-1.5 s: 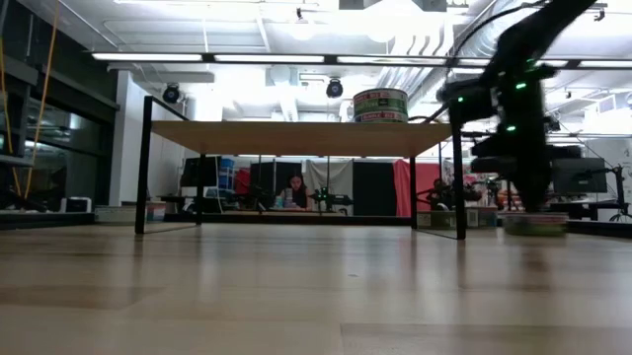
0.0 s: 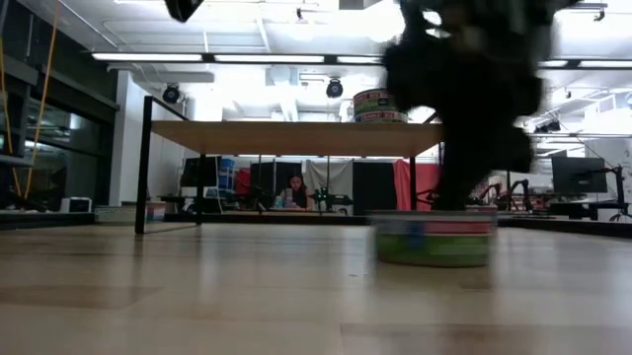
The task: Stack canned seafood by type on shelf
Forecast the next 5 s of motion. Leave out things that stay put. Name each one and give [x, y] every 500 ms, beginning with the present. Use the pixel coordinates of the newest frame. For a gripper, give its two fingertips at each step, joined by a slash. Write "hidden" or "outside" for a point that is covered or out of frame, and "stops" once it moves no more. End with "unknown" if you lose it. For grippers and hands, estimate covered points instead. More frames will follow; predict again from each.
green tuna can: [433, 239] [382, 238] [388, 238] [383, 232] [359, 212] [358, 196] [408, 198] [423, 194] [416, 186] [331, 202] [291, 201]
robot's left gripper: outside [289, 106]/[289, 106] [341, 203]/[341, 203] [336, 206]/[336, 206] [320, 228]/[320, 228] [269, 231]/[269, 231] [193, 166]/[193, 166] [183, 148]/[183, 148] [205, 100]/[205, 100] outside [212, 4]/[212, 4]
robot's right gripper: [437, 213]/[437, 213] [490, 113]/[490, 113] [492, 243]/[492, 243] [439, 234]/[439, 234] [388, 148]/[388, 148] [349, 74]/[349, 74] [405, 31]/[377, 68] [478, 166]/[425, 177] [476, 170]/[443, 172] outside outside

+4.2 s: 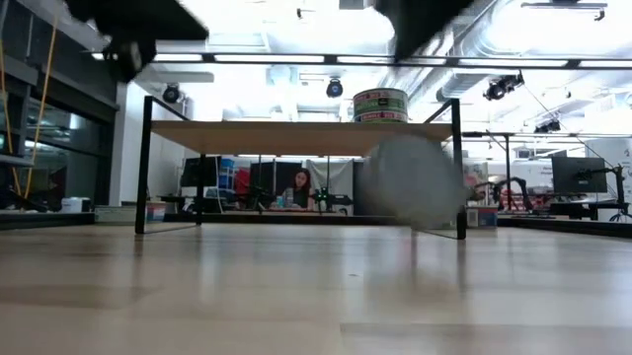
green tuna can: [413, 182] [310, 202] [292, 201] [284, 202] [273, 202] [289, 194] [319, 162] [345, 116] [371, 70] [378, 74] [379, 81]
robot's left gripper: [208, 35]/[208, 35] outside [215, 11]/[215, 11] [216, 11]/[216, 11] [211, 6]/[211, 6] [209, 6]/[209, 6] [209, 1]/[209, 1] outside outside outside outside
robot's right gripper: [401, 64]/[392, 69] outside outside [271, 116]/[306, 129] [266, 193]/[306, 186] [264, 197]/[281, 195] [457, 99]/[456, 102] [392, 14]/[396, 13] [378, 58]/[376, 50] [383, 80]/[379, 69] [402, 83]/[395, 70]

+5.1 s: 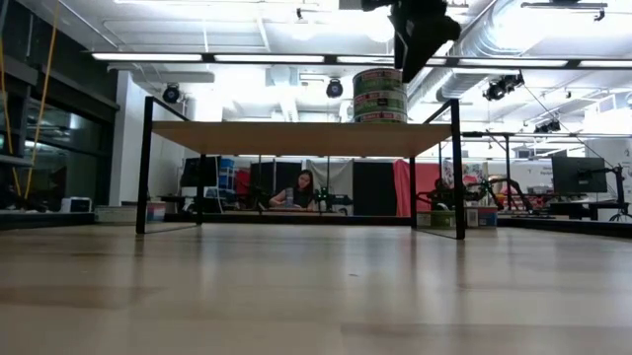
green tuna can: [379, 82] [379, 82] [381, 82] [388, 83] [396, 85] stops
green tuna can: [380, 103] [380, 103] [381, 103] [388, 103] [396, 105] stops
green tuna can: [380, 122] [380, 122] [382, 122] [389, 123] [397, 124] stops
robot's right gripper: [405, 80]/[398, 67] [358, 34]/[359, 35] [312, 93]/[312, 93] [327, 125]/[327, 125] [347, 127]/[347, 127] [277, 59]/[277, 59] [310, 10]/[310, 10] outside outside outside [576, 100]/[576, 100]

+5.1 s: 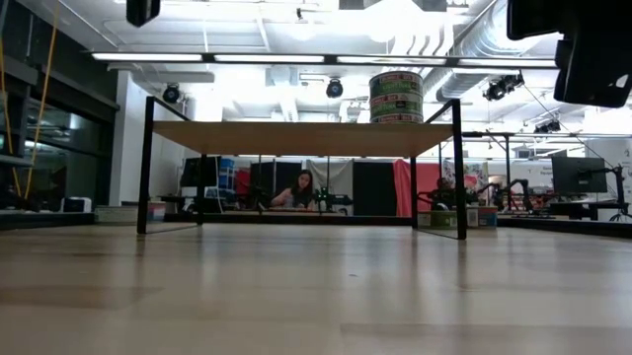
green tuna can: hidden hidden hidden hidden hidden hidden hidden hidden [114, 231] [270, 234] [365, 238]
robot's left gripper: outside outside outside outside outside outside outside outside [11, 216]/[11, 216] [291, 221]/[291, 221] [349, 117]/[349, 117]
robot's right gripper: [573, 101]/[573, 101] [558, 103]/[558, 103] [554, 96]/[554, 96] [569, 90]/[569, 90] [565, 91]/[565, 91] [572, 87]/[572, 87] outside outside outside [562, 67]/[562, 67] [484, 74]/[484, 77]

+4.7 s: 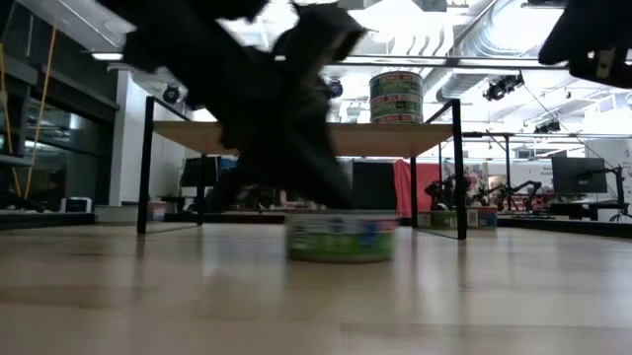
green tuna can: [341, 236] [377, 238] [379, 239] [379, 239] [379, 239] [368, 231] [348, 220] [341, 232] [336, 240] [331, 235] [316, 220]
robot's left gripper: [356, 210]/[356, 210] [314, 100]/[314, 100] [318, 134]/[318, 134] [328, 183]/[328, 183] [327, 201]/[327, 201] [317, 210]/[317, 210] [306, 210]/[306, 210] [300, 204]/[300, 204] [303, 161]/[303, 161] [294, 203]/[294, 203] [277, 210]/[277, 210]
robot's right gripper: [544, 60]/[544, 60] [467, 123]/[474, 140] [432, 197]/[466, 232] [442, 248]/[445, 250] [443, 257]/[443, 257] [420, 239]/[420, 239] [394, 186]/[394, 186] [358, 142]/[358, 142] [437, 220]/[437, 220] [416, 263]/[416, 263] [384, 206]/[384, 206]

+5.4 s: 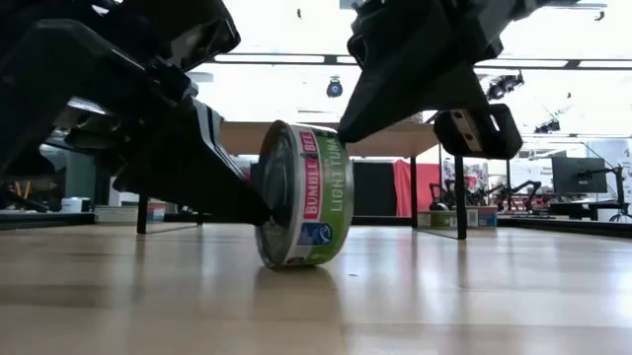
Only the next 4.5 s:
green tuna can: [303, 195] [301, 195] [292, 197] [290, 198] [288, 198] [288, 198] [340, 155] [439, 64] [457, 33] [413, 43]
robot's left gripper: [270, 217]/[270, 217] [243, 233]/[243, 233] [156, 156]/[156, 156] [131, 146]/[131, 146] [124, 146]/[124, 146] [127, 146]/[127, 146] [175, 127]/[175, 127] [201, 109]/[201, 109] [215, 101]/[215, 101] [232, 101]/[232, 101]
robot's right gripper: [345, 140]/[345, 140] [355, 79]/[355, 79] [317, 35]/[318, 36] [256, 111]/[309, 130] [263, 140]/[320, 154] [260, 170]/[328, 185] [309, 172]/[332, 174] [546, 79]/[555, 82] outside/[464, 11] [406, 34]/[414, 49]

